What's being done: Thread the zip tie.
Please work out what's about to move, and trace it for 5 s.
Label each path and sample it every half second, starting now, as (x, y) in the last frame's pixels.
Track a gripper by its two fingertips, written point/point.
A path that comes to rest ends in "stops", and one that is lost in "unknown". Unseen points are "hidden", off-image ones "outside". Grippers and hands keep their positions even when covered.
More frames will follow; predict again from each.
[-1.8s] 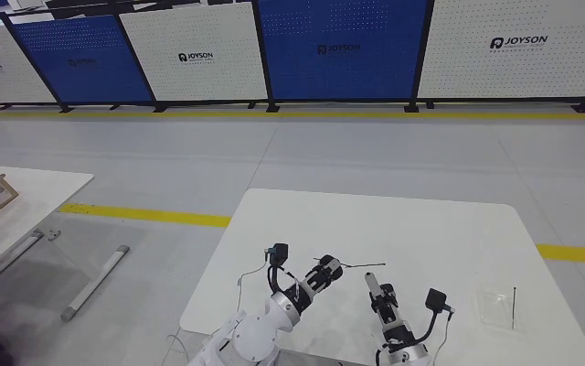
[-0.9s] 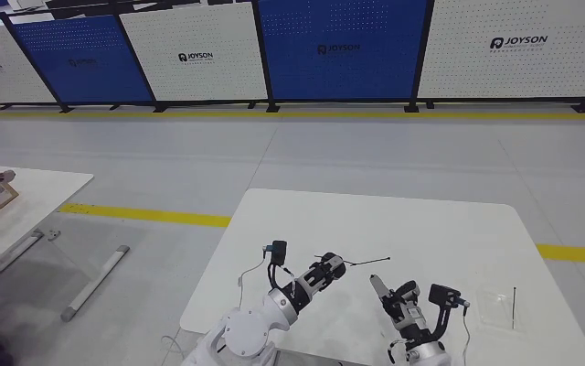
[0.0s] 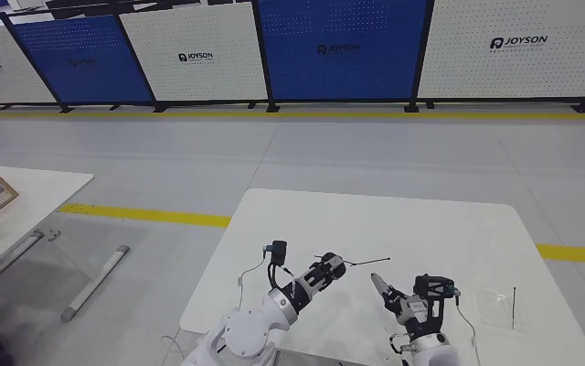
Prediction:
black zip tie: (335, 259) (338, 258) (338, 258) (338, 258) (338, 258) (338, 258) (338, 258) (346, 256) (352, 254) stops
black zip tie: (370, 262) (374, 260) (374, 260) (374, 260) (374, 260) (374, 260) (374, 260) (382, 258) (388, 256) stops
robot's left gripper: (342, 254)/(343, 254) (346, 253)/(346, 252) (346, 253)/(346, 252) (346, 253)/(346, 252) (346, 253)/(346, 252) (346, 253)/(346, 252) (346, 253)/(346, 252) (355, 252)/(355, 252) (360, 249)/(360, 249) stops
robot's right gripper: (371, 274)/(421, 276) (357, 280)/(408, 271) (357, 280)/(408, 271) (356, 275)/(404, 266) (357, 274)/(405, 265) (357, 274)/(405, 265) (359, 273)/(403, 267) (359, 274)/(402, 269) (361, 273)/(401, 271) (360, 271)/(395, 270) (360, 268)/(395, 269)

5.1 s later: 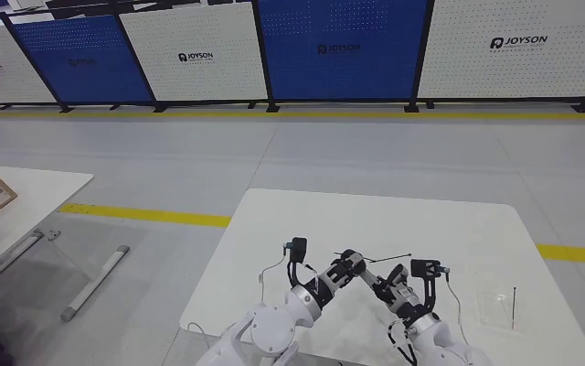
robot's left gripper: (362, 251)/(363, 251) (363, 251)/(363, 251) (366, 256)/(367, 255) (366, 255)/(366, 255) (367, 257)/(368, 257) (370, 256)/(370, 256) (367, 255)/(367, 255) (368, 256)/(368, 256) (369, 258)/(370, 258) stops
robot's right gripper: (358, 268)/(393, 268) (360, 264)/(378, 264) (363, 264)/(375, 262) (363, 264)/(375, 262) (368, 262)/(372, 261) (366, 264)/(367, 264) (364, 265)/(373, 263) (368, 264)/(378, 262) (371, 263)/(376, 262) (373, 263)/(373, 263) (368, 264)/(369, 264)

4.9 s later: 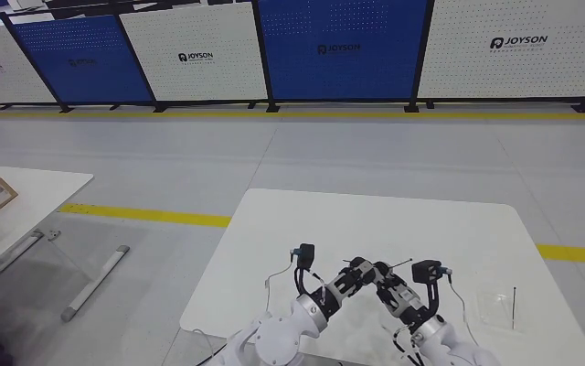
black zip tie: (394, 266) (399, 265) (402, 265) (402, 267) (397, 268) (398, 272) (393, 254) (390, 256) (394, 261) (393, 264) (388, 255)
robot's left gripper: (372, 259)/(373, 259) (369, 257)/(370, 257) (371, 258)/(371, 258) (372, 260)/(373, 260) (374, 260)/(374, 259) (376, 261)/(376, 260) (363, 251)/(363, 250) (362, 250)/(362, 250) (366, 255)/(366, 255) (370, 258)/(370, 258) (362, 251)/(362, 250)
robot's right gripper: (369, 264)/(369, 264) (369, 266)/(372, 265) (367, 266)/(380, 263) (372, 264)/(377, 263) (375, 264)/(375, 264) (372, 264)/(372, 264) (380, 265)/(387, 263) (388, 264)/(398, 262) (392, 258)/(392, 258) (387, 259)/(387, 259) (383, 263)/(395, 259)

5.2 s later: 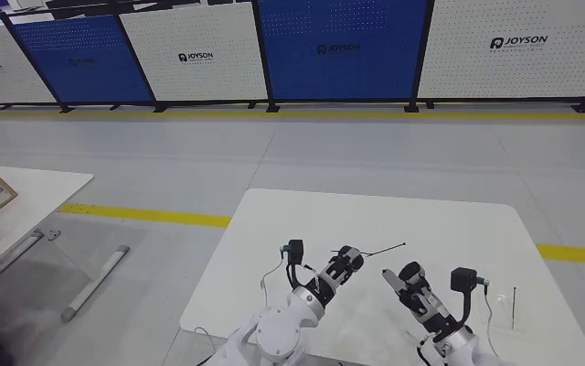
black zip tie: (351, 252) (345, 246) (344, 243) (348, 246) (352, 248) (357, 252) (359, 255) stops
black zip tie: (386, 250) (379, 240) (377, 235) (382, 238) (386, 241) (391, 246) (393, 250) (392, 251) (388, 251) (386, 253) (387, 256)
robot's left gripper: (358, 246)/(359, 245) (355, 243)/(355, 242) (352, 240)/(352, 240) (356, 240)/(356, 240) (359, 242)/(359, 241) (363, 246)/(363, 246) (366, 250)/(366, 249) stops
robot's right gripper: (384, 271)/(404, 265) (383, 273)/(408, 268) (372, 272)/(411, 266) (369, 270)/(408, 259) (369, 265)/(407, 256) (371, 260)/(390, 253) (367, 259)/(381, 253) (368, 258)/(379, 253) (374, 255)/(374, 255) (372, 257)/(373, 257) (370, 259)/(371, 258)

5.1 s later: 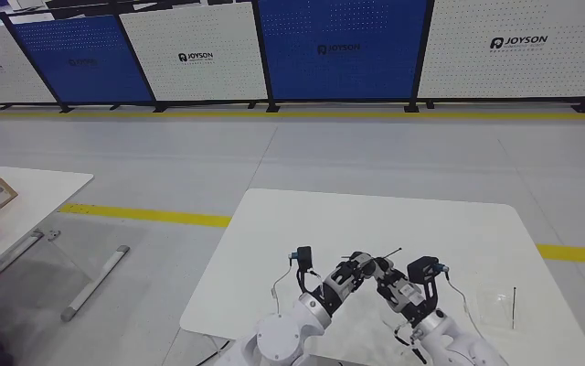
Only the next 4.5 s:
black zip tie: (362, 257) (361, 256) (360, 257) (360, 262) (361, 265) (344, 254) (328, 242) (319, 237) (297, 228) (295, 229)
black zip tie: (387, 256) (384, 258) (379, 261) (377, 265) (377, 270) (359, 260) (342, 250) (333, 245) (313, 234) (310, 235)
robot's left gripper: (370, 251)/(370, 250) (369, 250)/(369, 250) (369, 251)/(369, 251) (370, 256)/(370, 255) (371, 259)/(371, 259) (357, 245)/(357, 244) (327, 231)/(327, 230) (325, 231)/(325, 230) (296, 221)/(296, 220) (297, 222)/(297, 222)
robot's right gripper: (370, 259)/(370, 259) (370, 260)/(370, 260) (369, 262)/(369, 262) (368, 262)/(369, 262) (368, 262)/(369, 262) (372, 266)/(395, 256) (425, 274)/(456, 268) (431, 270)/(459, 266) (554, 269)/(545, 283) (559, 271)/(547, 286)

